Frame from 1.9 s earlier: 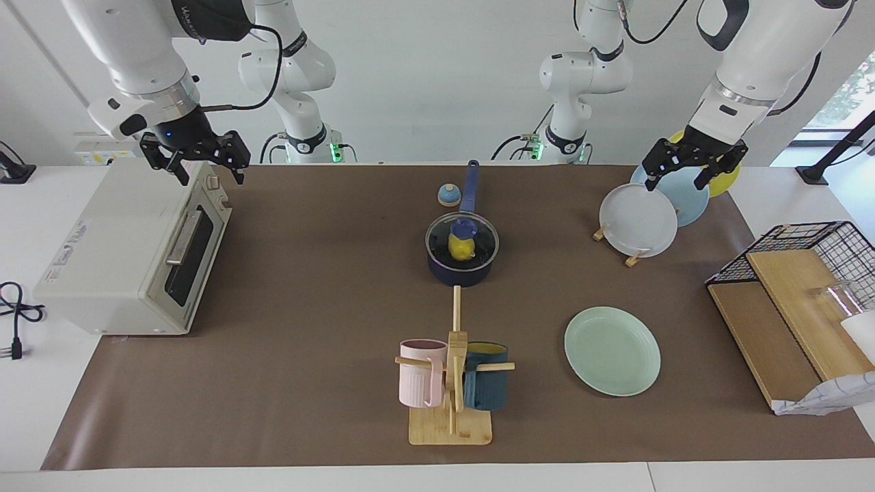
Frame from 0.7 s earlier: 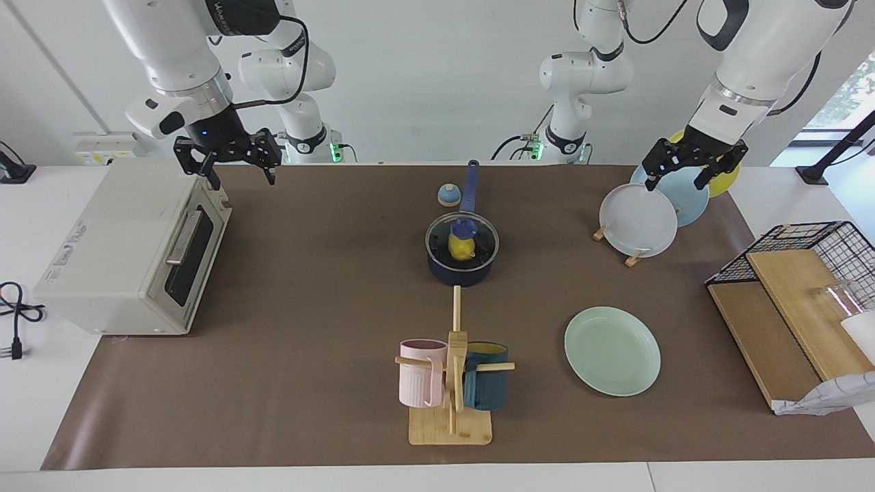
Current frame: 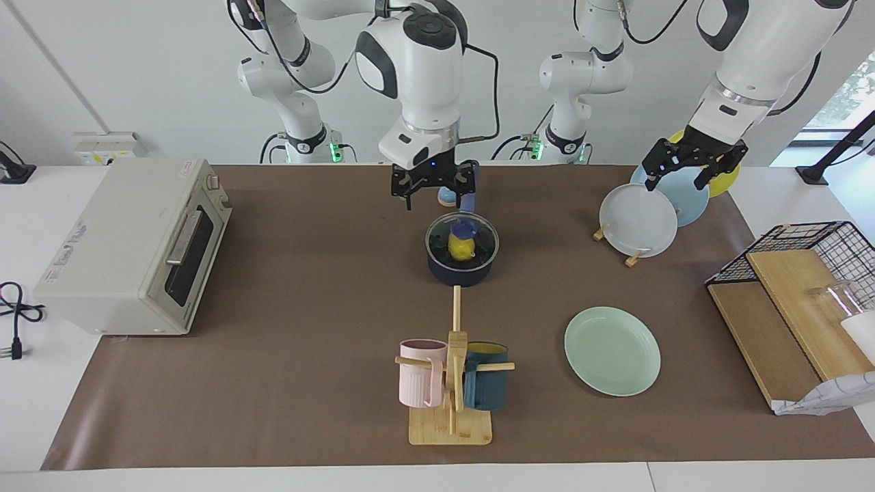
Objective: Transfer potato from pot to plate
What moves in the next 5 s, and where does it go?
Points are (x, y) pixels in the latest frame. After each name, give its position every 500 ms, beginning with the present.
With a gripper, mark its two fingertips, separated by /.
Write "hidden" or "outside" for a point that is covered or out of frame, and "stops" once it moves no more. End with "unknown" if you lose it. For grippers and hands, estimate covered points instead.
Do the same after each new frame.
glass lid with blue knob: (462, 241) (462, 241) (462, 241) (462, 241) (462, 240) (457, 240) (394, 264) (316, 287) (270, 296) stops
robot's left gripper: (652, 187)/(698, 185) (652, 187)/(698, 185) (652, 187)/(698, 185) (652, 187)/(698, 185) (652, 187)/(698, 185) (652, 187)/(698, 185) (634, 189)/(680, 187) (522, 195)/(566, 196) (456, 223)/(494, 224) (448, 244)/(484, 244) (444, 248)/(480, 247)
robot's right gripper: (411, 208)/(455, 206) (442, 223)/(483, 221) (445, 237)/(484, 235) (448, 231)/(485, 229) (452, 233)/(477, 232) (448, 231)/(474, 230) (374, 257)/(404, 254) (280, 283)/(310, 279) (242, 292)/(270, 286) (248, 285)/(276, 280) (230, 275)/(273, 268)

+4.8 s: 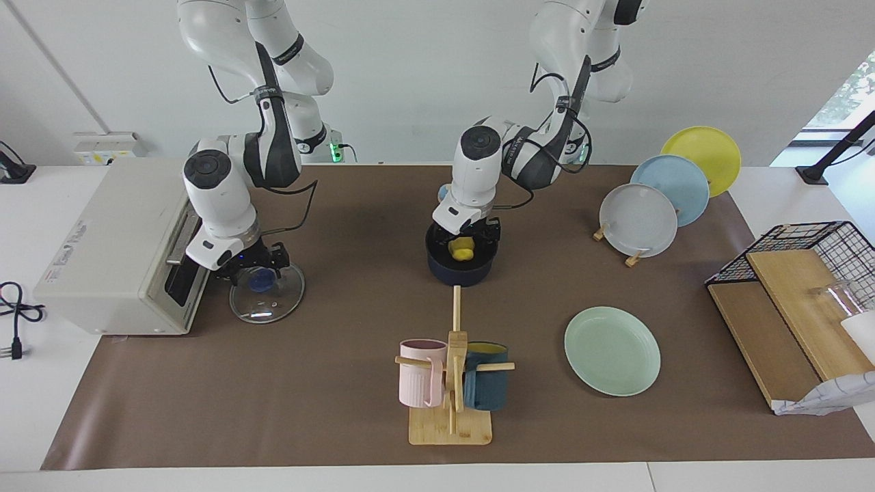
yellow potato: (462, 243) (462, 243) (460, 243) (458, 244) (463, 244) (514, 247) (598, 275) (621, 335) (615, 349) stops
robot's left gripper: (446, 249)/(481, 247) (441, 247)/(476, 246) (437, 244)/(472, 243) (444, 246)/(468, 245) (447, 246)/(471, 246) (492, 229)/(519, 225) (598, 284)/(625, 281) (607, 340)/(633, 339) (602, 343)/(634, 342) (637, 308)/(680, 305) (677, 194)/(723, 190)
robot's right gripper: (238, 283)/(276, 276) (211, 249)/(259, 243) (198, 199)/(250, 195) (177, 185)/(229, 184) (172, 178)/(224, 178) stops

